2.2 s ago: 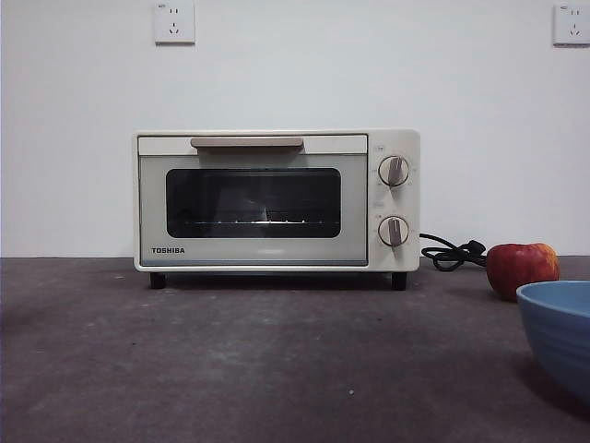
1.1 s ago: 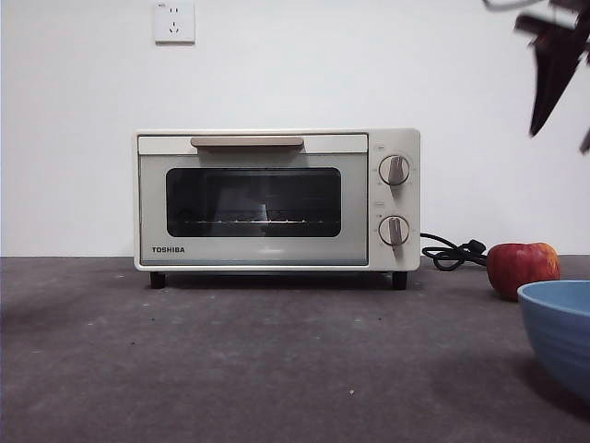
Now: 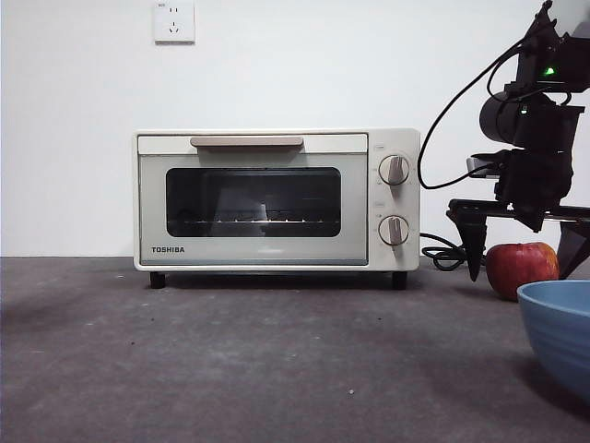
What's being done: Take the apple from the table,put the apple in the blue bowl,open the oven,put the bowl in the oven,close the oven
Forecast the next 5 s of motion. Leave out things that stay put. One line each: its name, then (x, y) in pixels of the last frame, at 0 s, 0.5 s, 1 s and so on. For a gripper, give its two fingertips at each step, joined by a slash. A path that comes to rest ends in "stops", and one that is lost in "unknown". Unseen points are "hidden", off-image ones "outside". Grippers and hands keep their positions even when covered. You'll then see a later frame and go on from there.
red apple: (523, 271) (532, 193) (525, 73) (584, 213) hidden hidden (586, 301) (585, 308) stops
oven door with glass window: (253, 200) (253, 200) (253, 200) (253, 200) (253, 200) (253, 200) (253, 200) (245, 233) (236, 274) stops
left gripper: outside outside outside (94, 107)/(99, 103) (177, 106)/(181, 103) (228, 136)/(232, 134) (230, 139)/(235, 136) (210, 209)/(217, 207) (186, 297)/(194, 294) (207, 244)/(215, 241) (157, 116)/(164, 113)
right gripper: (474, 281)/(560, 279) (490, 201)/(568, 201) (472, 88)/(573, 81) (559, 212)/(588, 211) (573, 273)/(588, 273) (576, 309)/(588, 309) (545, 300)/(588, 305) outside outside outside outside

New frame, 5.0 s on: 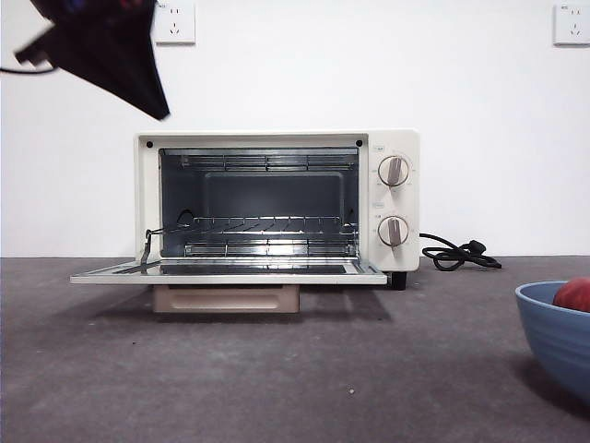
red apple: (583, 309) (583, 309) (581, 306) (487, 248) (338, 165) (294, 174) (302, 190) (298, 193) stops
blue bowl: (572, 340) (572, 340) (567, 336) (479, 271) (341, 180) (296, 186) (302, 202) stops
left gripper: (160, 119)/(168, 115) (101, 98)/(112, 94) (69, 84)/(81, 79) outside outside outside outside outside outside outside outside
right gripper: outside outside outside outside (395, 174)/(401, 178) (341, 182)/(345, 186) (345, 196)/(350, 200) (338, 192)/(345, 199) (336, 191)/(345, 198) (335, 182)/(357, 186) outside

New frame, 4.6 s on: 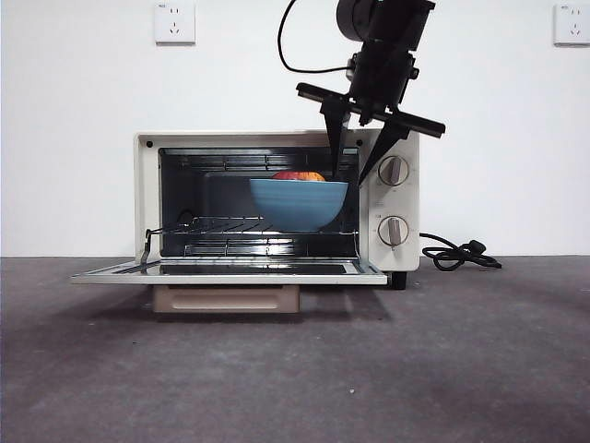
blue bowl: (298, 204) (298, 204) (298, 204) (298, 204) (298, 204) (298, 204) (298, 204) (298, 204) (300, 203) (301, 198) (302, 189)
oven door with glass window: (236, 274) (236, 274) (236, 274) (236, 274) (236, 274) (236, 274) (236, 274) (237, 274) (239, 272) (244, 245) (252, 202)
left gripper: outside outside outside (15, 154)/(25, 147) (28, 258)/(35, 251) (53, 294)/(59, 288) (59, 297)/(64, 292) (71, 296)/(75, 291) (85, 301)/(89, 296) (112, 261)/(116, 256) (153, 177)/(156, 173)

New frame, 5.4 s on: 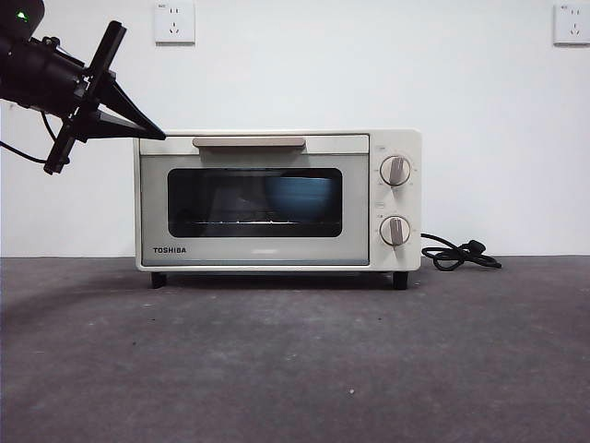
left gripper: (163, 139)/(166, 137) (144, 98)/(147, 94) outside outside outside outside outside outside outside outside outside

